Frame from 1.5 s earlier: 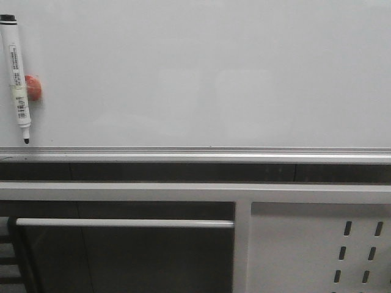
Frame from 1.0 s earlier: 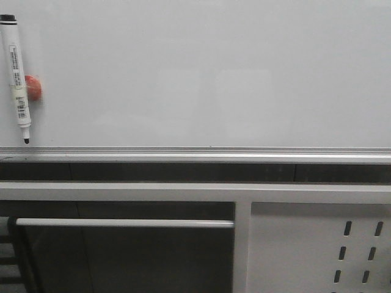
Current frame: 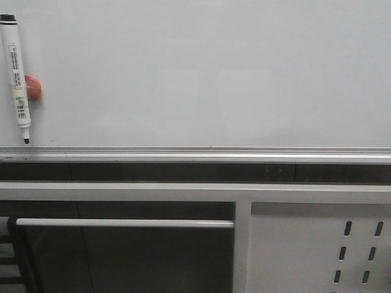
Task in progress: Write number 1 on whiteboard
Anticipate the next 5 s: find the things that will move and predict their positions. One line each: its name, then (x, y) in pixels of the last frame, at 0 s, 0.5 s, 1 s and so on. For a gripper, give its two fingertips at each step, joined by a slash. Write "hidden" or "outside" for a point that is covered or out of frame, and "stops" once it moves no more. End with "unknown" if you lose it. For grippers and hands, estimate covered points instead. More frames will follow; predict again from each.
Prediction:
robot's left gripper: outside outside outside outside outside outside outside outside outside outside outside/(6, 117)

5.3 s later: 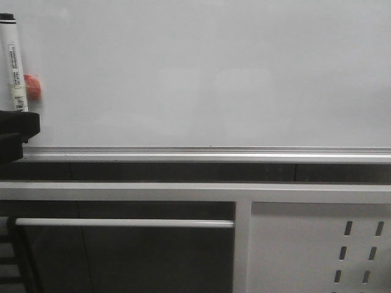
white marker with red magnet: (18, 78) (18, 78) (26, 78) (37, 67) (45, 58) (57, 74) (76, 104) (117, 93) (158, 83) (199, 72) (210, 67)
robot's left gripper: (4, 123)/(30, 125) (19, 117)/(45, 118) (24, 118)/(31, 118) (38, 120)/(44, 121) (47, 87)/(52, 90) (19, 101)/(23, 108) (28, 145)/(28, 156) (47, 121)/(47, 131) (121, 106)/(122, 116) (142, 100)/(143, 110) (161, 93)/(162, 103)
robot's right gripper: outside outside outside outside outside outside outside outside outside outside/(369, 27) (300, 41)/(314, 64)

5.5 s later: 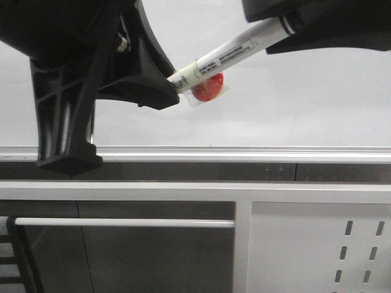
white marker with red magnet: (220, 62) (221, 62) (220, 60) (227, 80) (300, 53) (341, 45) (353, 53) (353, 62) (355, 62) (367, 82) (383, 62)
robot's left gripper: (164, 85)/(165, 95) (164, 85)/(165, 95) (164, 85)/(165, 96) (97, 15)/(125, 62) outside outside stops
robot's right gripper: outside/(297, 17) outside/(292, 25) (287, 14)/(292, 24) (289, 31)/(295, 39) (372, 6)/(378, 8) outside outside outside outside outside outside

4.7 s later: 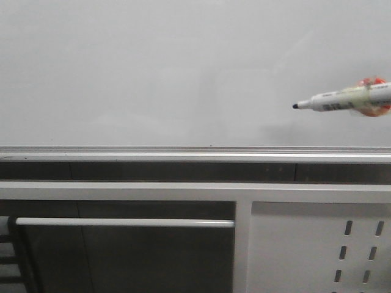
white marker with red magnet: (374, 95) (389, 40) (387, 34) (385, 27) (376, 23) (344, 28) (339, 25) (343, 12) (348, 11) (352, 11) (353, 13)

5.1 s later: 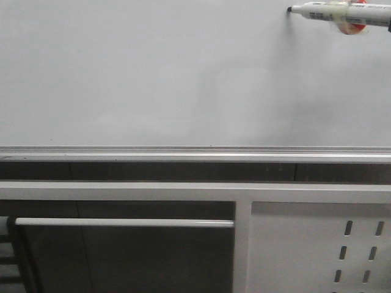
white marker with red magnet: (353, 13) (332, 45) (330, 101) (322, 102) (317, 109) (289, 74) (205, 56) (102, 50) (91, 44) (100, 41) (105, 38)
robot's left gripper: outside outside outside outside outside outside outside (3, 22)/(6, 75) (49, 75)/(51, 125) (76, 60)/(78, 93) (77, 67)/(78, 89)
robot's right gripper: outside outside (390, 93)/outside (387, 93)/outside outside (389, 11)/outside outside outside outside outside outside

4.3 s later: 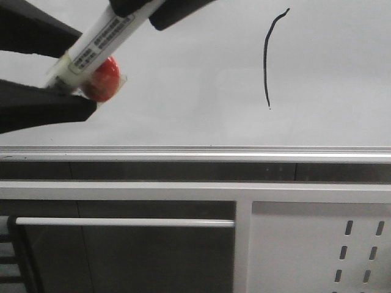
white marker with red magnet: (98, 43) (103, 40) (108, 37) (110, 34) (80, 19) (61, 3) (67, 12) (87, 104) (89, 80) (91, 57) (94, 50)
robot's left gripper: (76, 57)/(79, 105) (76, 66)/(78, 88) (77, 68)/(78, 88) (76, 66)/(78, 79) (67, 58)/(71, 66) (57, 21)/(63, 21) (67, 47)/(74, 47) (80, 140)/(87, 142) (85, 116)/(93, 116) (88, 87)/(95, 87) (94, 75)/(101, 74)

